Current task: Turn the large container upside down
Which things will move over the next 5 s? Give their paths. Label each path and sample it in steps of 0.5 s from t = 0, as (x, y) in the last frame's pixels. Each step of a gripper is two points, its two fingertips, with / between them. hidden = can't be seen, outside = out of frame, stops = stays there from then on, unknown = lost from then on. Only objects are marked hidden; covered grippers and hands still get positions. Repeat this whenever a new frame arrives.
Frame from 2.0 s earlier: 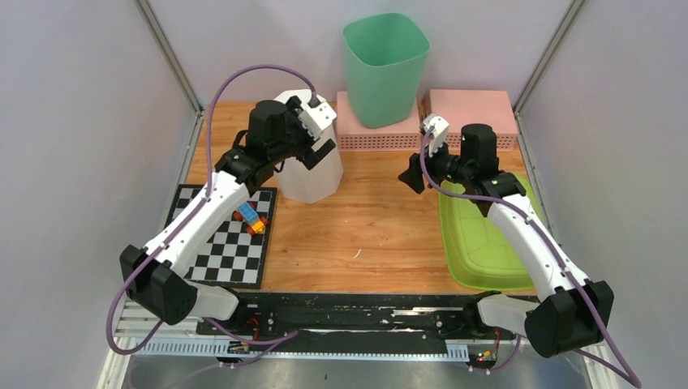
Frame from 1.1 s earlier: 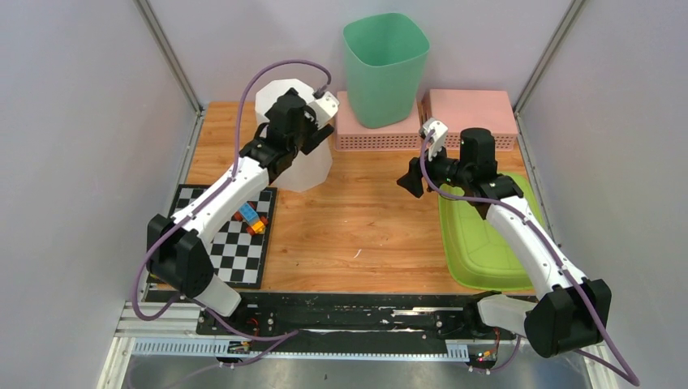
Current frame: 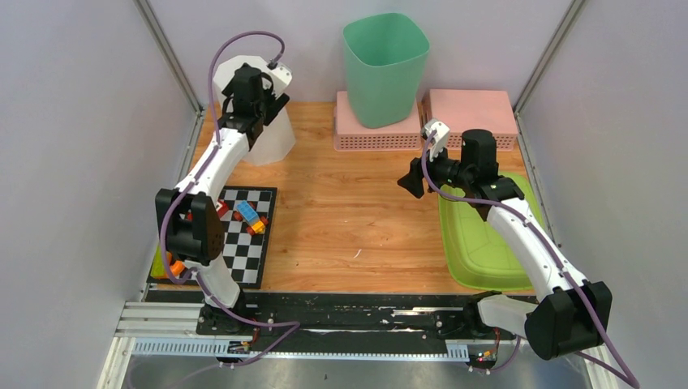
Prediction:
white faceted container: (255, 110) (244, 104) (243, 103) (243, 103) (243, 103) (242, 103) (233, 101) (224, 99) stops
robot's left gripper: (235, 86)/(262, 105) (214, 81)/(242, 100) (209, 82)/(237, 101) (210, 76)/(241, 92) (228, 42)/(261, 56) (235, 61)/(264, 75) (222, 68)/(252, 81) (211, 69)/(241, 81) (208, 68)/(238, 79) (212, 52)/(246, 63) (231, 88)/(265, 104)
robot's right gripper: (399, 181)/(413, 166) (399, 181)/(413, 166) (399, 180)/(414, 166) (398, 180)/(413, 166) (398, 180)/(414, 166) (400, 180)/(415, 166) (400, 181)/(415, 167) (400, 181)/(415, 168) (400, 181)/(415, 168) (402, 168)/(417, 153) (400, 119)/(419, 97)

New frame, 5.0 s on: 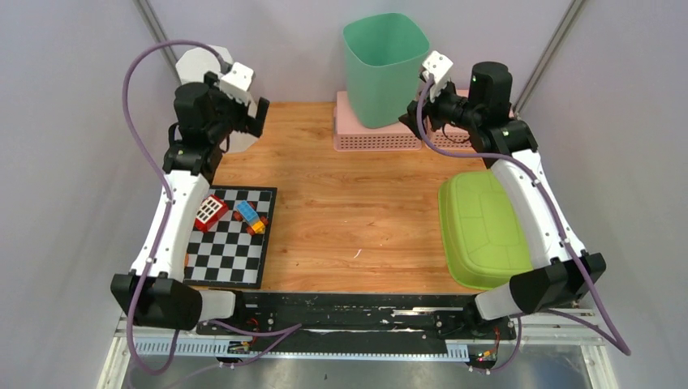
large teal container: (385, 70) (385, 70) (385, 70) (385, 70) (388, 70) (396, 74) (402, 74) (405, 96) (389, 156) (375, 188) (369, 190)
robot's left gripper: (233, 93)/(267, 109) (254, 164)/(278, 189) (260, 182)/(281, 208) stops
robot's right gripper: (399, 118)/(418, 95) (373, 86)/(392, 59) (374, 97)/(385, 64) (382, 95)/(387, 61) (393, 108)/(392, 78) (397, 114)/(397, 113) (390, 113)/(390, 112) (398, 122)/(398, 122) (387, 173)/(387, 173) (372, 179)/(372, 179) (374, 163)/(374, 163)

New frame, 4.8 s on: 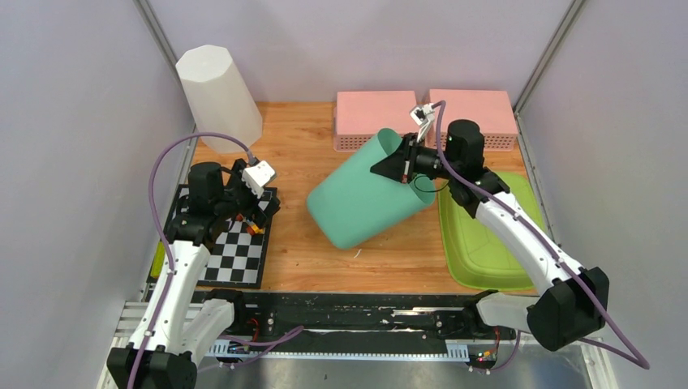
large teal container: (371, 189) (365, 193) (360, 199) (359, 207) (357, 206) (357, 205) (357, 205) (357, 205) (354, 205) (349, 203) (345, 200)
robot's left gripper: (258, 182)/(280, 206) (259, 183)/(281, 207) (259, 184)/(281, 208) (261, 184)/(282, 208) (277, 183)/(294, 207) (285, 187)/(300, 211) (287, 189)/(301, 212) (294, 200)/(302, 225) (301, 207)/(308, 223) (296, 184)/(311, 197) (297, 176)/(314, 188)
robot's right gripper: (372, 167)/(372, 167) (378, 155)/(379, 155) (379, 166)/(387, 165) (383, 179)/(399, 170) (390, 179)/(407, 166) (397, 176)/(415, 163) (407, 174)/(426, 160) (409, 179)/(426, 165) (403, 191)/(419, 175) (393, 203)/(406, 186) (392, 200)/(407, 181)

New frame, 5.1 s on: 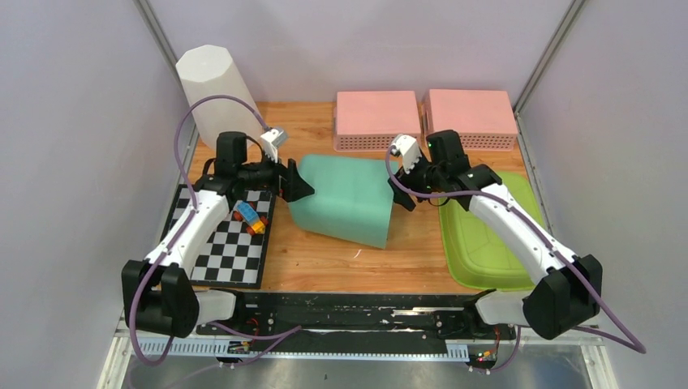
large teal container: (344, 200) (347, 201) (347, 201) (347, 201) (348, 201) (349, 200) (351, 195) (349, 193) (349, 193) (350, 191) (358, 176)
robot's left gripper: (298, 178)/(314, 189) (297, 177)/(315, 189) (297, 177)/(314, 188) (297, 176)/(314, 185) (301, 177)/(317, 184) (301, 174)/(316, 181) (306, 171)/(318, 176) (299, 165)/(315, 170) (293, 176)/(312, 179) (302, 180)/(318, 181) (308, 172)/(321, 171)
robot's right gripper: (394, 199)/(409, 180) (409, 196)/(426, 180) (397, 191)/(409, 183) (391, 187)/(401, 183) (385, 191)/(394, 188) (379, 195)/(389, 192) (376, 195)/(387, 191) (375, 195)/(386, 190) (377, 192)/(389, 187) stops

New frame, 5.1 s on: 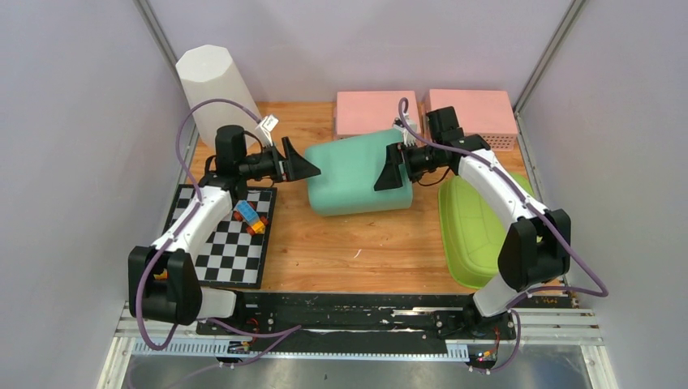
large teal container: (359, 174) (347, 172) (327, 169) (319, 170) (321, 167) (329, 163) (335, 160) (341, 157) (346, 155) (354, 156) (368, 158)
robot's left gripper: (308, 172)/(321, 170) (303, 159)/(316, 160) (297, 145)/(312, 148) (294, 138)/(310, 140) (301, 132)/(317, 134) (312, 132)/(328, 134) (319, 132)/(335, 135) (328, 132)/(344, 137) (336, 130)/(352, 136) (348, 137)/(363, 144) (354, 148)/(370, 154)
robot's right gripper: (374, 188)/(388, 183) (369, 189)/(382, 187) (356, 189)/(366, 193) (348, 188)/(356, 195) (351, 191)/(359, 198) (362, 186)/(371, 194) (369, 186)/(378, 193) (373, 188)/(382, 195) (376, 186)/(385, 193) (387, 186)/(397, 195) (395, 184)/(407, 190)

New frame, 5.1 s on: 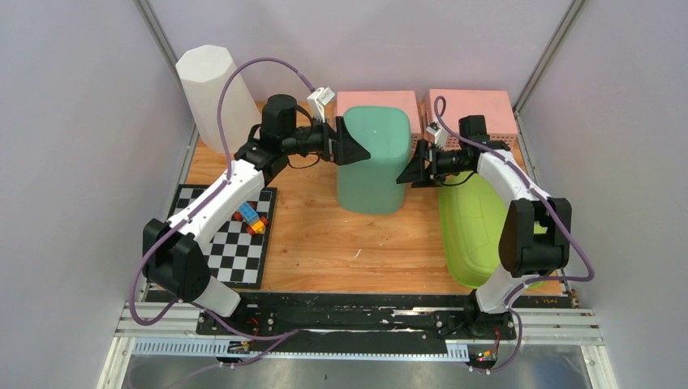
large teal container: (373, 159) (373, 159) (373, 159) (359, 164) (330, 171) (323, 173) (326, 174) (326, 174) (320, 164) (314, 154) (311, 150)
robot's left gripper: (355, 148)/(370, 154) (350, 144)/(367, 153) (315, 131)/(338, 145) (288, 139)/(312, 152) (278, 132)/(303, 154) (298, 149)/(313, 184) (306, 147)/(321, 181) (324, 148)/(338, 182) (308, 140)/(328, 169) (298, 138)/(319, 164) (289, 137)/(311, 159)
robot's right gripper: (397, 181)/(411, 185) (405, 161)/(421, 163) (406, 141)/(422, 144) (381, 146)/(396, 149) (346, 153)/(360, 153) (350, 152)/(362, 153) (373, 165)/(385, 166) (374, 171)/(386, 170) (377, 171)/(388, 169) stops

